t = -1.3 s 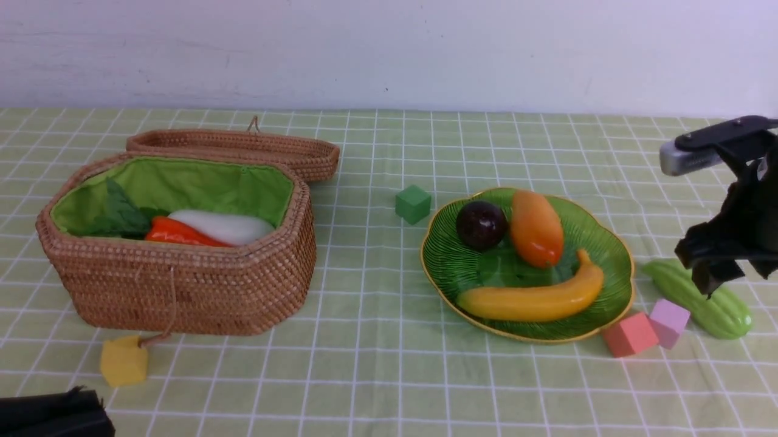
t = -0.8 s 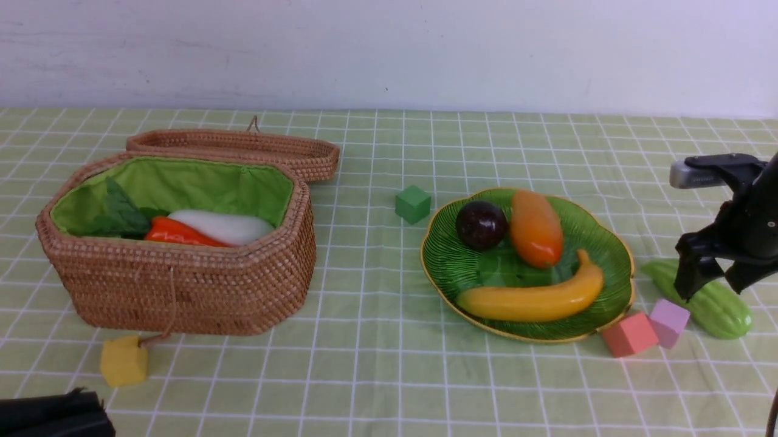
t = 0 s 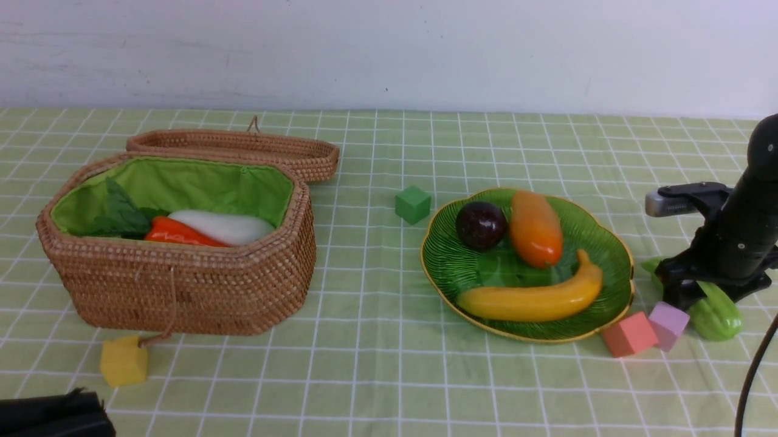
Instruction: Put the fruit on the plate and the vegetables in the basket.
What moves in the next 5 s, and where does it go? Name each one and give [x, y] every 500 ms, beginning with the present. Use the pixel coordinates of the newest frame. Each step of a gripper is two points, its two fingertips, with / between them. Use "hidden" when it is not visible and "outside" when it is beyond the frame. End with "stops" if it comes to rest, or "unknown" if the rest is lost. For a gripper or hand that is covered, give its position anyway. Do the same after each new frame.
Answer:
green bitter gourd: [698, 299] [699, 300] [727, 254] [544, 170] [372, 133] [299, 178] [226, 222] stops
robot's left gripper: [105, 419]/[108, 430] [104, 419]/[107, 429] [101, 410]/[104, 421] [78, 362]/[82, 370] outside outside outside outside [32, 401]/[36, 405] [34, 407]/[40, 411] [35, 408]/[41, 412]
robot's right gripper: [660, 317]/[702, 311] [666, 317]/[703, 311] [689, 264]/[732, 262] [574, 176]/[620, 167] [244, 133]/[292, 112] [163, 139]/[207, 115] [197, 139]/[255, 102] [435, 73]/[436, 72] [728, 408]/[731, 406] outside outside

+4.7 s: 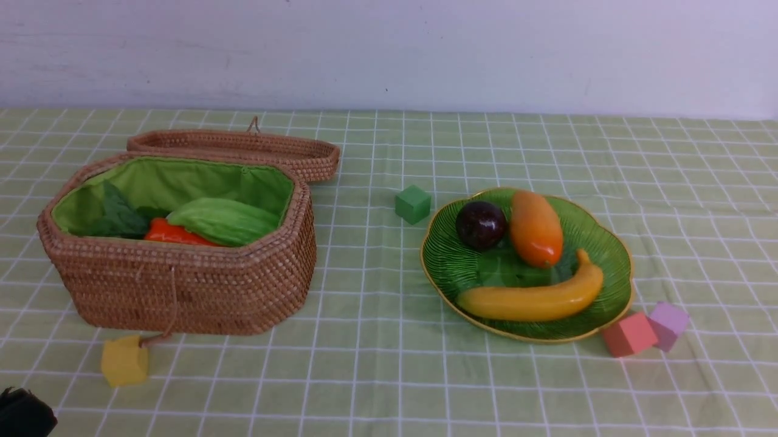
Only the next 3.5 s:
robot's left gripper: [35, 408]/[41, 412] [35, 408]/[41, 412] [34, 408]/[42, 413] [34, 407]/[42, 413] [19, 404]/[24, 405] outside stops

